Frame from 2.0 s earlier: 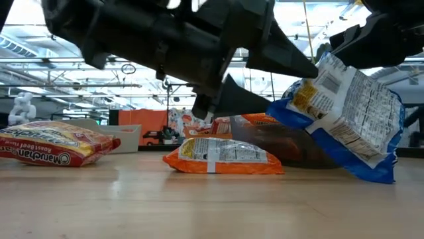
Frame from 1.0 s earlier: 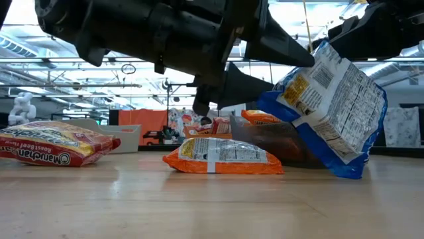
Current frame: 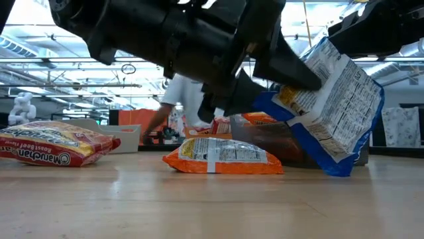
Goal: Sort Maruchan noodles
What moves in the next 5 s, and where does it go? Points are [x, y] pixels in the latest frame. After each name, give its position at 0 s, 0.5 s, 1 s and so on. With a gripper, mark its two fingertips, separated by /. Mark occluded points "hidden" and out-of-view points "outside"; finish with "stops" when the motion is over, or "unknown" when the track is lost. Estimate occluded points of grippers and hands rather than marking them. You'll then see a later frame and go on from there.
blue ramen packet: [327, 106] [333, 107] [296, 78] [199, 28] [144, 50] [116, 74] [101, 95] [99, 110] [99, 121] [103, 128] [104, 133]
robot's left gripper: [293, 103]/[317, 83] [304, 100]/[317, 89] [270, 68]/[280, 58] [189, 20]/[193, 12] [132, 42]/[137, 44] [112, 64]/[118, 69] [92, 90]/[98, 96] [87, 101]/[92, 107] [86, 106]/[99, 118] [116, 119]/[124, 124] [110, 125]/[114, 129]
robot's right gripper: [315, 58]/[315, 58] [315, 58]/[315, 58] [314, 23]/[308, 29] outside outside outside/[277, 6] outside/[276, 10] stops

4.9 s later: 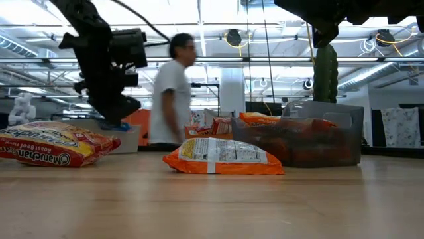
orange chicken ramen packet: [223, 157] [223, 157] [223, 157] [223, 157] [223, 157] [223, 157] [223, 157] [229, 157] [236, 157] [227, 129] [244, 75]
robot's left gripper: [114, 122]/[118, 125] [105, 123]/[110, 126] [128, 102]/[132, 103] [131, 51]/[133, 47] [126, 46]/[128, 41] [128, 48]/[130, 44] [128, 48]/[129, 44] [128, 48]/[130, 44] [127, 47]/[129, 42] [131, 41]/[133, 37] [159, 30]/[159, 25]
robot's right gripper: outside/[276, 10] outside/[276, 11] [275, 13]/[273, 24] outside/[223, 1] [207, 37]/[208, 45] [189, 112]/[188, 117] [152, 150]/[150, 145] [191, 183]/[180, 168] [192, 184]/[186, 178] [181, 117]/[181, 117] [198, 8]/[198, 8]

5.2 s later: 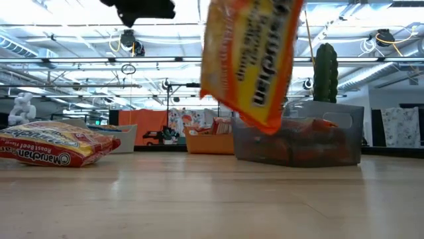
orange chicken ramen packet: [250, 53] [284, 12] [281, 6] [262, 8] [263, 19] [257, 24] [233, 14] [209, 3] [216, 1] [232, 0] [232, 0]
robot's left gripper: [175, 17]/[174, 10] [206, 15]/outside [244, 0]/outside [269, 3]/outside [286, 18]/outside [280, 30]/[276, 15] [237, 21]/[235, 9] outside outside outside outside

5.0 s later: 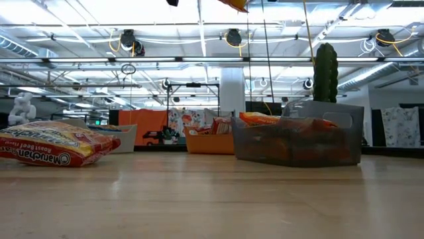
orange chicken ramen packet: [232, 0] [236, 0] [256, 6] [271, 38] [283, 75] [293, 105] [296, 107] stops
robot's left gripper: outside outside [182, 26]/[188, 5] [170, 40]/[175, 21] [170, 40]/[175, 21] [171, 40]/[176, 22] [171, 40]/[176, 22] [172, 36]/[177, 16] [179, 33]/[184, 13] [175, 36]/[179, 17] [107, 85]/[117, 80]
robot's right gripper: outside outside outside [278, 30]/[272, 42] [288, 77]/[284, 87] [282, 87]/[277, 99] [269, 55]/[265, 67] [273, 68]/[272, 69] [283, 103]/[283, 103] [272, 81]/[272, 82] [262, 54]/[262, 54]

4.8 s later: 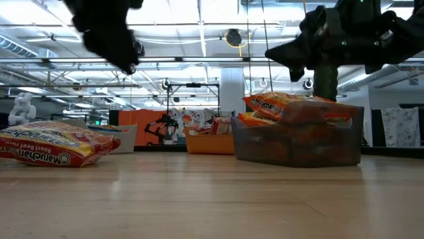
red roast beef ramen packet: [54, 144] [54, 144] [36, 145] [34, 145] [34, 145] [46, 145] [87, 143] [130, 108] [179, 53] [181, 40] [184, 28]
robot's left gripper: [137, 72]/[141, 62] [64, 113]/[72, 113] outside outside outside outside [44, 157]/[41, 158] [127, 93]/[127, 93] [171, 46]/[172, 45] [173, 33]/[174, 32] [178, 22]/[179, 20]
robot's right gripper: [266, 58]/[266, 58] [259, 54]/[259, 54] [265, 58]/[265, 58] [270, 55]/[269, 55] [271, 54]/[270, 54] [269, 33]/[269, 33] [270, 10]/[270, 10] [257, 18]/[257, 18] [221, 24]/[221, 28] [234, 5]/[229, 25] [208, 18]/[208, 43]

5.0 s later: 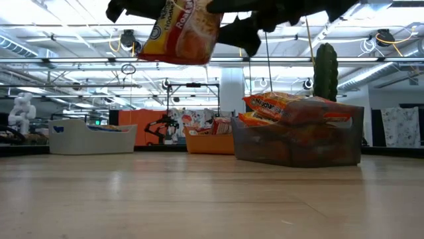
red roast beef ramen packet: [184, 28] [186, 25] [186, 23] [193, 54] [207, 66] [210, 55] [214, 76] [219, 99] [224, 106] [225, 108] [224, 110]
robot's left gripper: [178, 22]/[179, 20] [177, 18]/[178, 17] [173, 11]/[175, 9] [143, 23]/[146, 14] [114, 79]/[121, 83] [125, 99]/[130, 104] [143, 98]/[145, 102] [161, 88]/[164, 90] [166, 88]/[168, 90] stops
robot's right gripper: [208, 18]/[208, 43] [193, 14]/[194, 31] [194, 17]/[194, 27] [197, 46]/[198, 52] [212, 68]/[215, 70] [212, 50]/[214, 51] [215, 70]/[218, 70] [218, 97]/[221, 96] [226, 107]/[229, 107] [229, 111]/[231, 110] [220, 99]/[224, 98]

